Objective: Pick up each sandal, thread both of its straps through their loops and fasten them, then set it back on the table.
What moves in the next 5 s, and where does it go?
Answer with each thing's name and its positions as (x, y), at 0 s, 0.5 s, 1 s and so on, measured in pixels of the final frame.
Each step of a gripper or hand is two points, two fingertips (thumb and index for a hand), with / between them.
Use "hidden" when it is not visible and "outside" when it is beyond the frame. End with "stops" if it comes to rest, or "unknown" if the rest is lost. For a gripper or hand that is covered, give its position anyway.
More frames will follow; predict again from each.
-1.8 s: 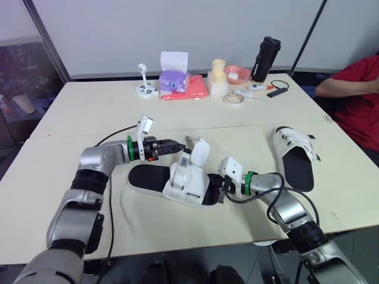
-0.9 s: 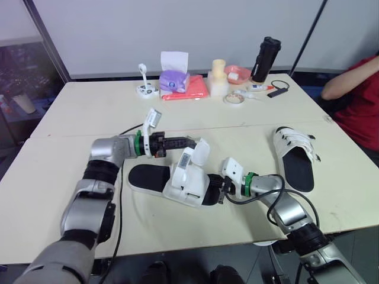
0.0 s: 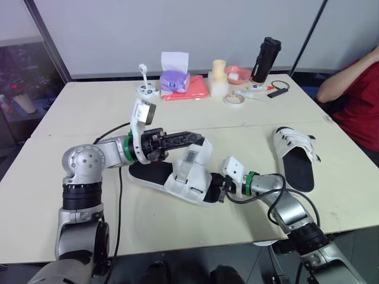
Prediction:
left gripper: (203, 137)/(201, 139) (217, 167)/(216, 169) (215, 159)/(213, 161) (196, 145)/(194, 148) (190, 143)/(188, 147) (195, 141)/(191, 145) (199, 138)/(194, 143) (204, 136)/(197, 141) (208, 133)/(200, 139) (201, 133)/(200, 135) (201, 135)/(201, 135)

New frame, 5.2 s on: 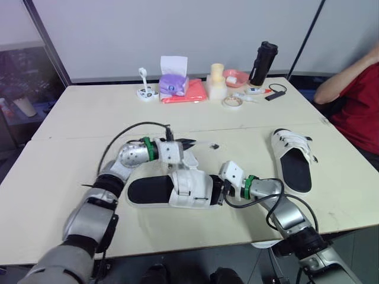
left gripper: (195, 144)/(197, 141) (200, 159)/(201, 157) (194, 159)/(195, 148) (185, 138)/(172, 121) (192, 140)/(177, 128) (202, 148)/(189, 143) (212, 156)/(202, 158) (210, 160)/(204, 163) (208, 171)/(204, 173) (207, 169)/(204, 170) (206, 175)/(203, 176)
human hand: outside (371, 39)/(378, 47) (371, 46)/(378, 48) (368, 47)/(377, 48) outside outside outside outside outside outside outside

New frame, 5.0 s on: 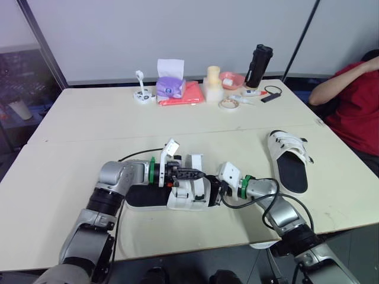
left gripper: (206, 175)/(203, 176) (206, 175)/(203, 176) (206, 176)/(203, 177) (207, 181)/(204, 180) (207, 184)/(205, 183) (204, 184)/(202, 182) (209, 186)/(207, 185) (208, 192)/(202, 172) (208, 190)/(203, 176) (208, 185)/(205, 185) (206, 186)/(203, 185)

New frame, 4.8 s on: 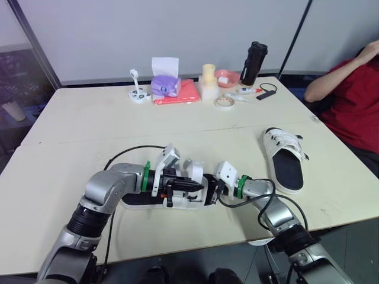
left gripper: (204, 188)/(203, 186) (207, 184)/(205, 184) (203, 190)/(201, 189) (204, 190)/(202, 189) (204, 191)/(202, 189) (204, 192)/(202, 191) (203, 192)/(202, 191) (203, 192)/(201, 191) (202, 193)/(201, 191) (200, 196)/(199, 195) (199, 204)/(196, 197)

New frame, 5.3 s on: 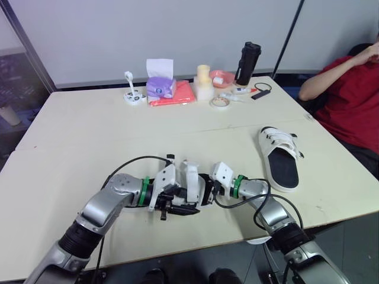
left gripper: (200, 211)/(193, 195) (202, 192)/(198, 187) (200, 189)/(198, 188) (199, 195)/(197, 194) (199, 199)/(198, 198) (197, 205)/(195, 201) (195, 214)/(191, 204) (193, 224)/(187, 206) (193, 219)/(189, 208) (194, 212)/(192, 209) (187, 232)/(185, 230)
human hand: (376, 57)/(378, 51) (376, 58)/(378, 52) (375, 59)/(378, 55) (374, 61)/(377, 60) (373, 61)/(376, 63) stops

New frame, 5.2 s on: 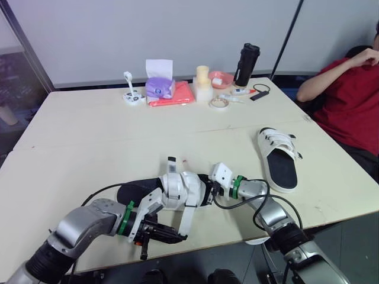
left gripper: (184, 240)/(182, 238) (181, 248)/(180, 246) (194, 194)/(193, 195) (196, 162)/(190, 159) (196, 169)/(189, 156) (200, 192)/(197, 168) (174, 215)/(184, 183) (181, 222)/(197, 204) (201, 218)/(205, 214) (201, 203)/(203, 200) (201, 189)/(201, 187)
human hand: (372, 62)/(374, 64) (372, 62)/(374, 64) (373, 62)/(376, 65) (374, 63)/(376, 66) (374, 63)/(376, 66) (372, 62)/(375, 64) (373, 62)/(375, 64) (374, 63)/(377, 66) (365, 43)/(371, 34) (364, 44)/(369, 37) (363, 45)/(368, 40)

